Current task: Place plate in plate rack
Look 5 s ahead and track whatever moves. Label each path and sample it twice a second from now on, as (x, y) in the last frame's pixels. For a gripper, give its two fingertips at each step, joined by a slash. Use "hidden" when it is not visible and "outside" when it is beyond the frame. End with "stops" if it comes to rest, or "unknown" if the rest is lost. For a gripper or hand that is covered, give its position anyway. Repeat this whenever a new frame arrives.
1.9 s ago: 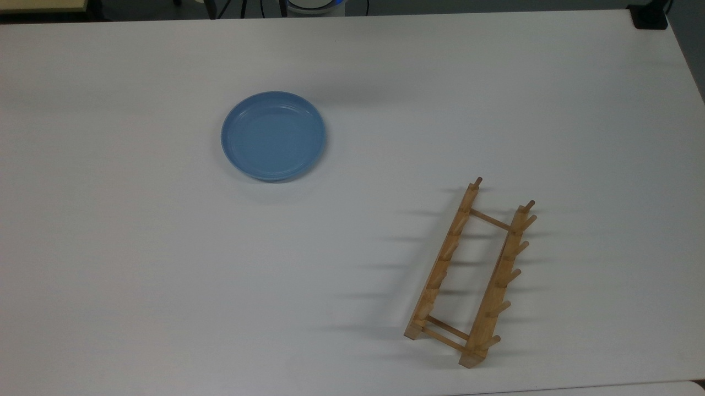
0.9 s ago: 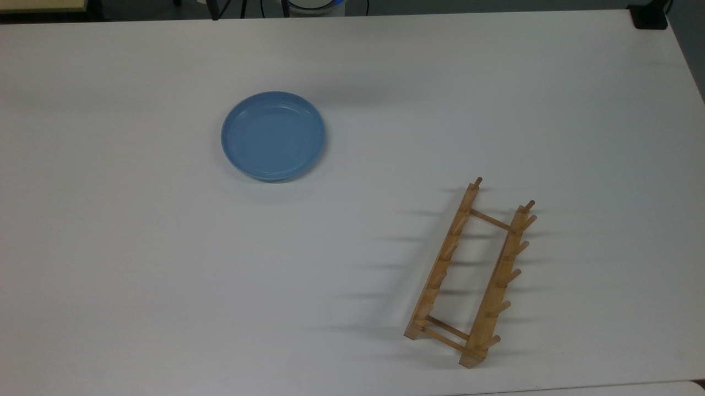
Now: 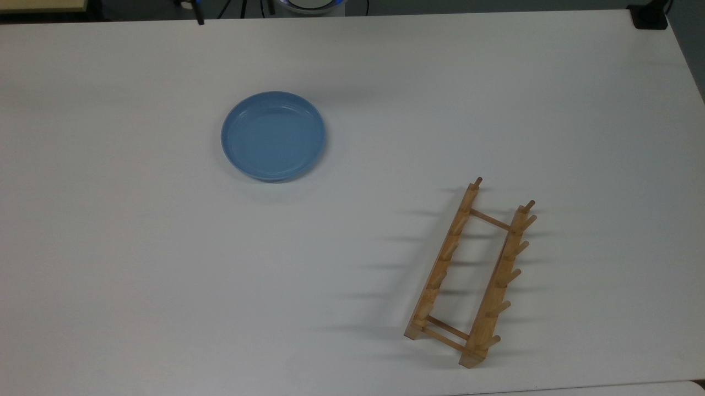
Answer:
blue plate: (273, 136) (273, 136) (273, 136) (273, 136) (273, 136) (273, 136) (278, 155) (283, 170) (282, 174) (291, 174) (333, 178)
gripper: (206, 22)/(270, 14) (172, 48)/(231, 44) (176, 92)/(230, 92) (191, 121)/(240, 126) (198, 143)/(245, 149) (210, 158)/(253, 164) (223, 164)/(247, 167) (230, 167)/(235, 168) (225, 169)/(229, 169) (232, 162)/(235, 162) (253, 152)/(256, 152)

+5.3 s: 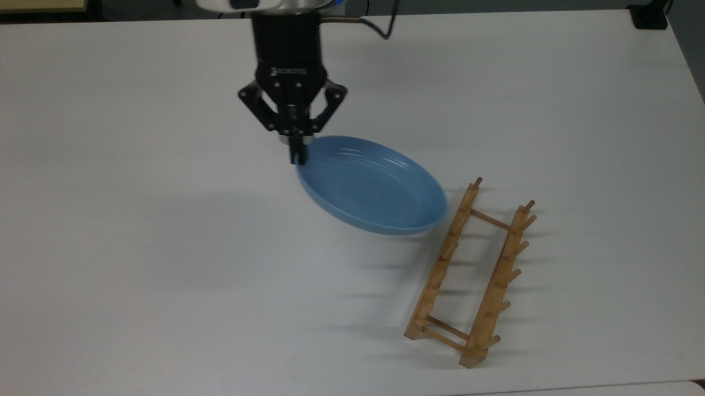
blue plate: (372, 185) (406, 206) (440, 230) (456, 241) (467, 253) (478, 265) (473, 277) (481, 277) (490, 276) (496, 275) (503, 272)
gripper: (289, 160)/(293, 160) (342, 182)/(346, 182) (367, 211)/(371, 211) (376, 214)/(380, 214) (398, 226)/(402, 226) (406, 235)/(409, 236) (399, 248)/(403, 248) (410, 246)/(414, 247) (423, 245)/(427, 246) (431, 245)/(434, 246) (442, 244)/(445, 244)

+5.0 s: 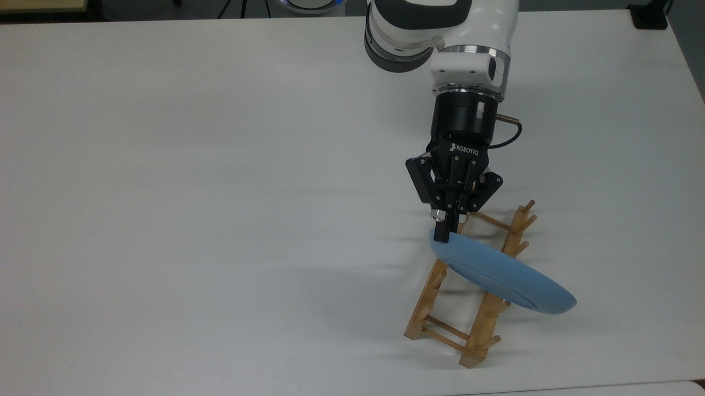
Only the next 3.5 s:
blue plate: (503, 272) (493, 273) (482, 274) stops
gripper: (442, 244)/(445, 245) (438, 250)/(445, 251) (421, 247)/(456, 254) (410, 236)/(467, 248) (401, 210)/(474, 223) (347, 158)/(409, 185) (299, 18)/(356, 41) outside/(302, 7)

